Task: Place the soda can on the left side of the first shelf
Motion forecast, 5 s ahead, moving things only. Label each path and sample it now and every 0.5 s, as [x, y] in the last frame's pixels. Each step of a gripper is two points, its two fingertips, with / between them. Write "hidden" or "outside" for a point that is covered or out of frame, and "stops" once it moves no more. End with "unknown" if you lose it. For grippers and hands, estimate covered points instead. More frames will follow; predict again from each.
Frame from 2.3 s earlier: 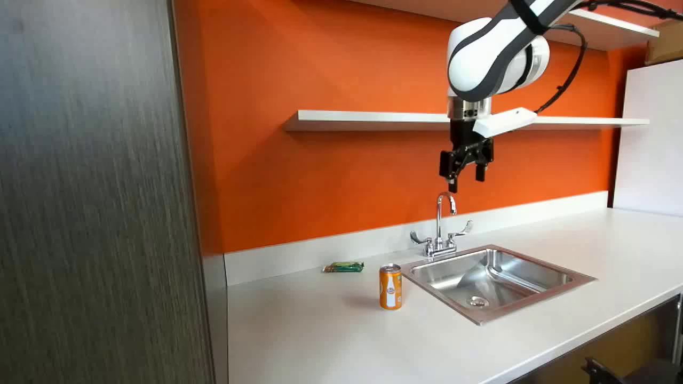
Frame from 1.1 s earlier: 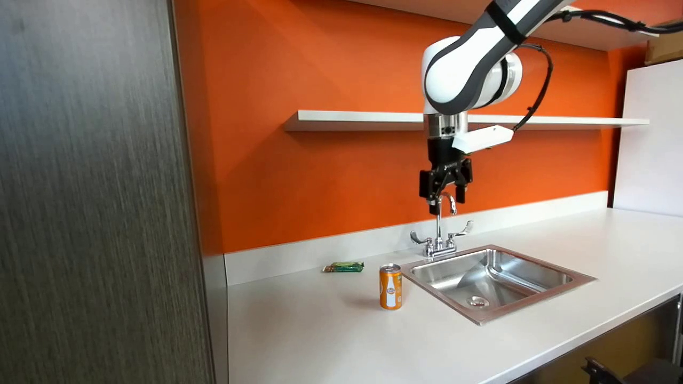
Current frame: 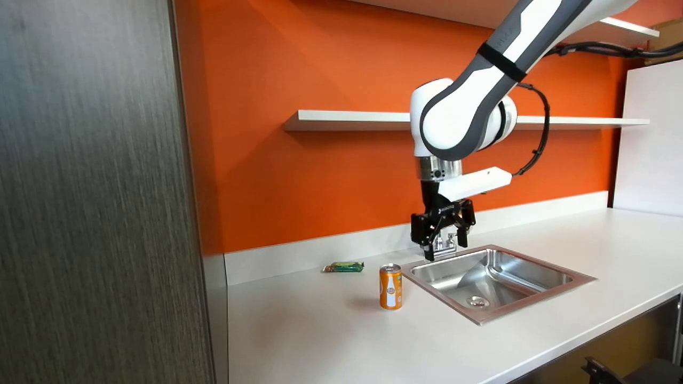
gripper: [460, 245]/[432, 259] [448, 262]/[419, 276] [435, 278]/[403, 290] [424, 289]/[392, 300] [421, 289]/[389, 298] [416, 288]/[385, 296] [413, 283]/[381, 289] [411, 279]/[380, 284] [408, 278]/[376, 282] [407, 276]/[375, 280] [401, 280]/[380, 283]

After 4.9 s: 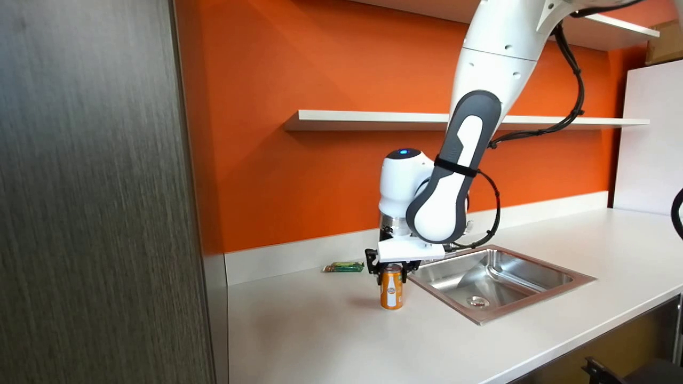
orange soda can: [392, 287] [393, 286] [396, 267] [400, 247] [405, 225] [414, 191] [414, 155] [418, 108] [416, 79] [398, 66] [378, 72]
gripper: [402, 280]/[379, 283] [402, 280]/[381, 283] [406, 270]/[384, 274] [407, 246]/[385, 250] [413, 217]/[391, 222] [424, 182]/[402, 187] [422, 146]/[401, 151] [424, 102]/[403, 106] [431, 67]/[411, 71] [407, 59]/[388, 62] [386, 66]/[368, 68]

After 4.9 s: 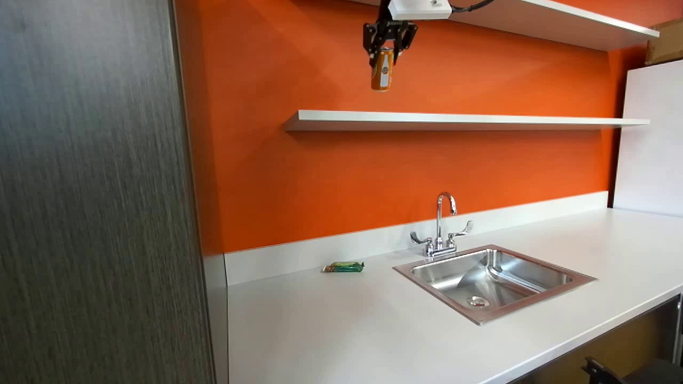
orange soda can: [382, 69] [366, 78] [362, 85] [361, 90] [359, 94] stops
gripper: [391, 63]/[373, 66] [374, 73]/[357, 75] [370, 80]/[353, 82] [369, 85]/[352, 88] [367, 90]/[351, 92] [367, 91]/[350, 94] [374, 86]/[349, 89] [375, 84]/[349, 88] [373, 74]/[347, 77] [388, 66]/[360, 71] [414, 89]/[385, 97]

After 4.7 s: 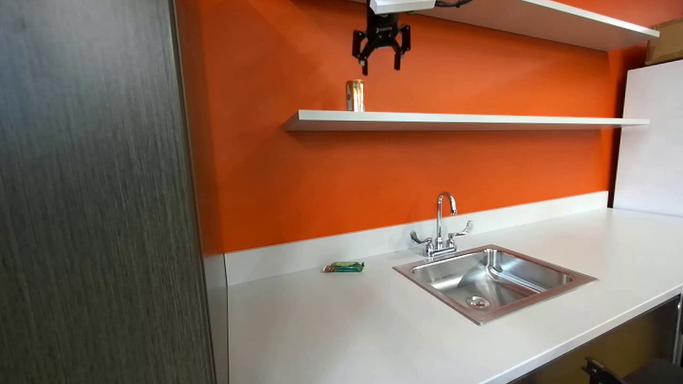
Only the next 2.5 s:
gripper: [396, 69]/[367, 75] [422, 101]/[393, 110] [428, 139]/[400, 148] [428, 166]/[403, 174] [426, 183]/[400, 190] [436, 197]/[409, 204]

